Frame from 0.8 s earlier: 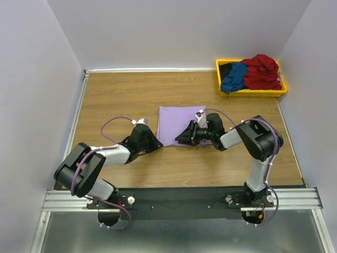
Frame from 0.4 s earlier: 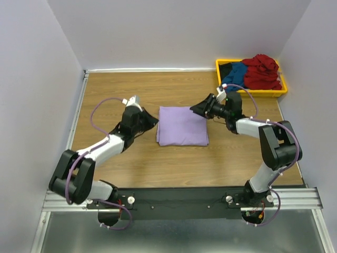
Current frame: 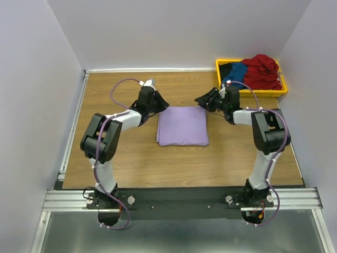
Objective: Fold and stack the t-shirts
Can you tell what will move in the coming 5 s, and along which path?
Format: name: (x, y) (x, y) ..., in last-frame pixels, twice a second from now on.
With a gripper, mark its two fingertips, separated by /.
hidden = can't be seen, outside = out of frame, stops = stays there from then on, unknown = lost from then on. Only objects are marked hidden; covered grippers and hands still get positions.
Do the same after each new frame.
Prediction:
folded purple t-shirt: (182, 126) (182, 127) (182, 127) (182, 127) (194, 126) (217, 124) (225, 123) (229, 123) (245, 121) (257, 121) (263, 116)
robot's left gripper: (167, 104)/(167, 104) (162, 109)/(162, 109) (126, 94)/(140, 90) (111, 118)/(126, 114) stops
robot's right gripper: (196, 100)/(199, 103) (202, 107)/(206, 112) (173, 118)/(183, 118) (154, 135)/(163, 133) (170, 135)/(170, 135) (212, 141)/(215, 140) (193, 133)/(199, 129) (201, 129)/(207, 125) (226, 130)/(226, 130) (235, 120)/(235, 120) (242, 114)/(242, 114)

